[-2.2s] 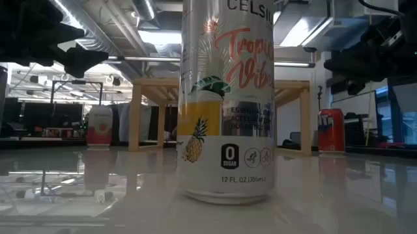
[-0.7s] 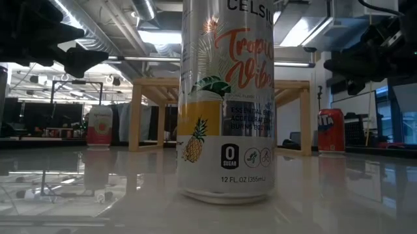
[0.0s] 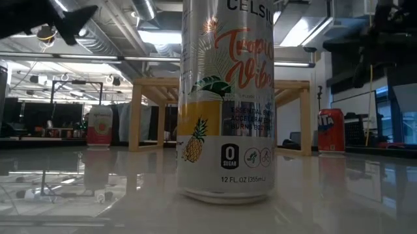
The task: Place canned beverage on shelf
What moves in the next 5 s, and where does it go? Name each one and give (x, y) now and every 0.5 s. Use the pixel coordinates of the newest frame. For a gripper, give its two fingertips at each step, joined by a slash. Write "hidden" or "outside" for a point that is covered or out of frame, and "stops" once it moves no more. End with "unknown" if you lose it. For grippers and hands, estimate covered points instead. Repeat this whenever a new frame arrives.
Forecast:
robot's left gripper: (99, 6)/outside outside outside outside outside outside (129, 16)/(149, 6) (106, 68)/(128, 63) (94, 87)/(117, 91) (92, 97)/(113, 103) (91, 103)/(113, 109)
robot's right gripper: (321, 43)/(321, 44) (322, 43)/(321, 44) (320, 50)/(320, 51) (320, 50)/(320, 51) (320, 52)/(320, 53) (318, 60)/(318, 61) (318, 68)/(318, 69) (319, 70)/(319, 71) stops

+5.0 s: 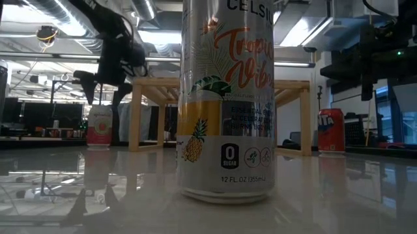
pink and white Spindrift can: (100, 126) (100, 126) (101, 123) (108, 107) (135, 68) (159, 38) (169, 46) (163, 60) stops
robot's left gripper: (91, 103)/(113, 109) (90, 112)/(112, 117) (94, 114)/(111, 118) (95, 94)/(110, 98) (117, 51)/(130, 49) (153, 30)/(166, 22) (161, 42)/(175, 37) (154, 56)/(169, 53) stops

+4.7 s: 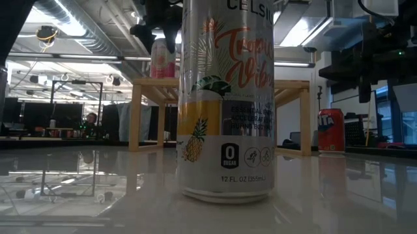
robot's left gripper: (153, 57)/(170, 52) (157, 51)/(173, 45) (174, 17)/(190, 3) outside outside outside outside outside outside outside outside
robot's right gripper: (317, 74)/(317, 74) (316, 75)/(317, 76) (316, 73)/(316, 74) (316, 67)/(316, 67) (305, 17)/(305, 17) outside outside outside outside outside outside

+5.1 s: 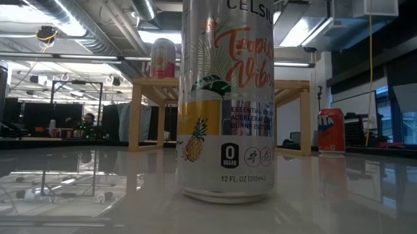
pink and white Spindrift can: hidden hidden (384, 36) (303, 42) hidden hidden hidden hidden hidden hidden hidden
robot's left gripper: outside outside outside outside outside outside outside outside outside (173, 12)/outside (206, 52)/(229, 26)
robot's right gripper: outside outside outside (305, 25)/(300, 44) (259, 77)/(259, 85) (240, 87)/(243, 95) (250, 87)/(251, 96) (236, 91)/(240, 101) (238, 21)/(236, 44) outside outside/(390, 18)

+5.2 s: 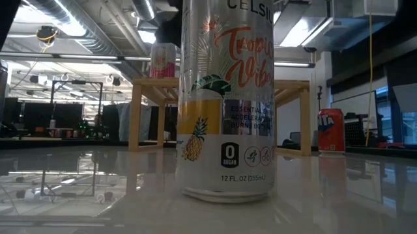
pink and white Spindrift can: hidden hidden hidden hidden (190, 41) (180, 15) (162, 23) (149, 43) (156, 48) (157, 52) (157, 52)
robot's left gripper: (205, 67)/(234, 45) (205, 77)/(235, 58) (204, 100)/(235, 88) (205, 104)/(234, 93) (188, 25)/(213, 3) outside (156, 16)/(175, 5) (142, 34)/(160, 28) (148, 40)/(166, 33) (150, 46)/(168, 41) (149, 46)/(169, 41)
robot's right gripper: outside/(403, 17) outside/(403, 18) outside/(402, 17) outside/(402, 17) outside/(400, 17) outside/(392, 15) outside/(392, 14) outside/(384, 13) outside/(380, 13) stops

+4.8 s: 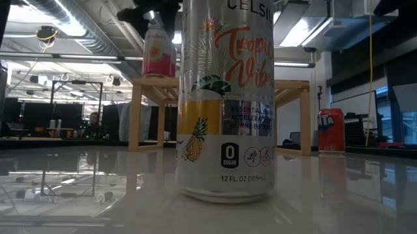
robot's left gripper: (150, 46)/(169, 40) (149, 46)/(170, 40) (152, 41)/(171, 34) (154, 43)/(173, 37) (153, 43)/(174, 36) (155, 31)/(176, 20) outside outside outside (100, 15)/outside (102, 17)/outside
robot's right gripper: outside/(380, 12) outside/(380, 12) outside/(378, 11) outside/(376, 11) outside/(376, 11) outside/(376, 11) outside/(384, 10) outside outside/(270, 17) (231, 36)/(245, 58) (227, 46)/(245, 61)

